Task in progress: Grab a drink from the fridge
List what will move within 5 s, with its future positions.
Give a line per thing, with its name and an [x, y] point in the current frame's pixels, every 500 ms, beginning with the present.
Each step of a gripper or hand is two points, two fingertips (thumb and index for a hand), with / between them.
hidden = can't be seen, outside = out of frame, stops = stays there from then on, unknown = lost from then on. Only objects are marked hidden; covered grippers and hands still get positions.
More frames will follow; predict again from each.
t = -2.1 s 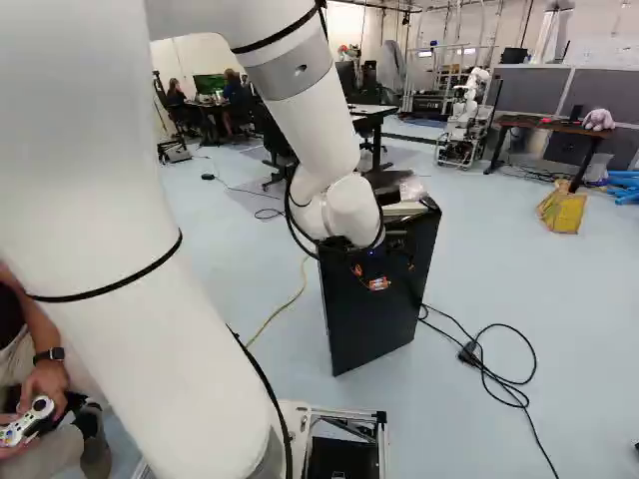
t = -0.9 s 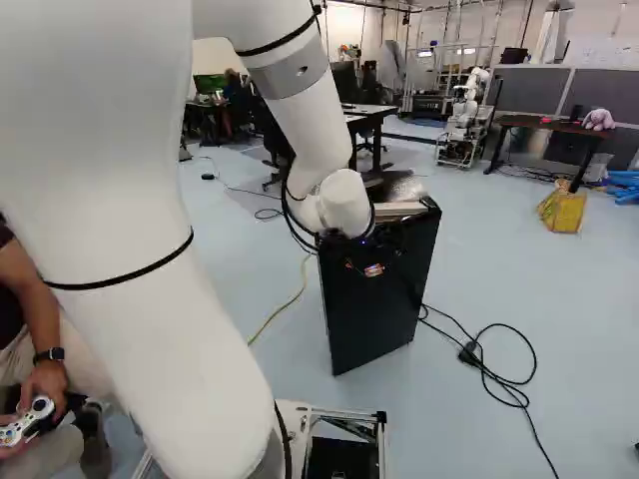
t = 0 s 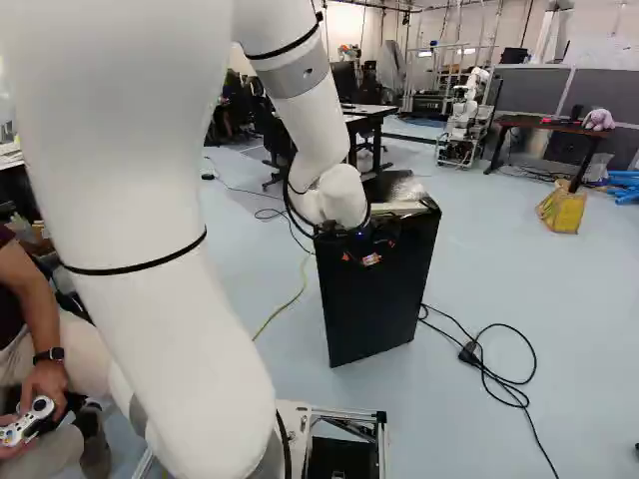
robot gripper: [358, 228]/[393, 222] [356, 224]/[390, 219] [354, 220]/[387, 216] [351, 217]/[383, 213] [348, 214]/[380, 211] [347, 213]/[379, 210] [346, 213]/[378, 210] [343, 216]/[377, 213] [336, 217]/[371, 214] [326, 209]/[364, 208] [318, 197]/[358, 197]

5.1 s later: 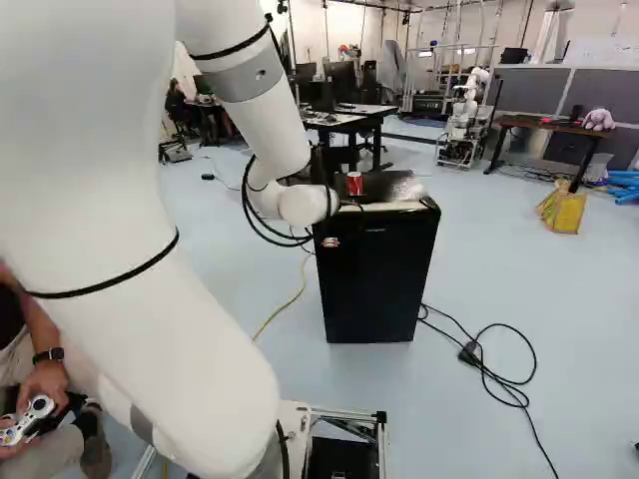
red soda can: [354, 184] [354, 184] [354, 184] [354, 184] [354, 184] [354, 184] [355, 178] [353, 175] [350, 173] [339, 177] [326, 189]
white game controller: [27, 422] [27, 422] [27, 422] [27, 422] [27, 422] [27, 422] [27, 422] [18, 439] [10, 457] hidden hidden
robot gripper: [316, 195]/[356, 195] [321, 194]/[362, 194] [329, 190]/[369, 190] [336, 186]/[374, 186] [340, 183]/[376, 183] [346, 183]/[364, 183] [346, 178]/[364, 178] [344, 175]/[362, 175] [341, 173]/[360, 173] [330, 177]/[350, 177] [316, 188]/[338, 188]
human hand on the left: [15, 422]/[32, 439] [16, 421]/[32, 439] [16, 420]/[32, 439] [14, 421]/[32, 439] [4, 429]/[30, 441] [9, 436]/[32, 439] [9, 433]/[32, 438] outside outside outside outside
human hand on the right: [20, 410]/[56, 414] [20, 411]/[56, 414] [20, 412]/[56, 414] [19, 412]/[56, 416] [18, 412]/[57, 416] [18, 412]/[57, 416] [19, 412]/[57, 417] [23, 433]/[45, 440] [26, 454]/[32, 462] outside outside

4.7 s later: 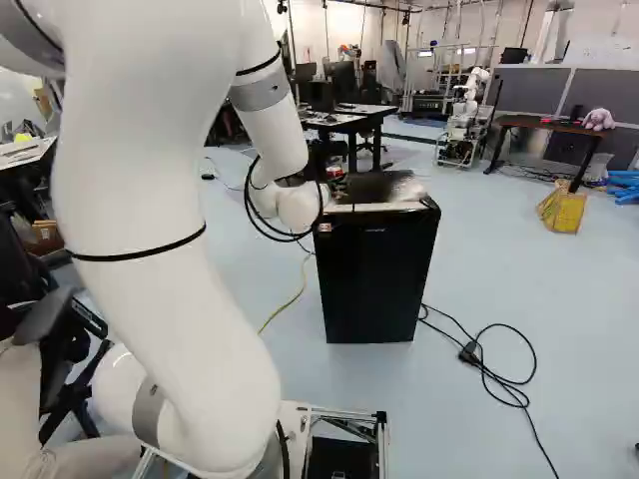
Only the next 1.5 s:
red soda can: [334, 180] [321, 195] [308, 210] [295, 226]
robot gripper: [324, 180]/[345, 180] [310, 194]/[333, 194] [296, 208]/[322, 208] [282, 222]/[310, 222]

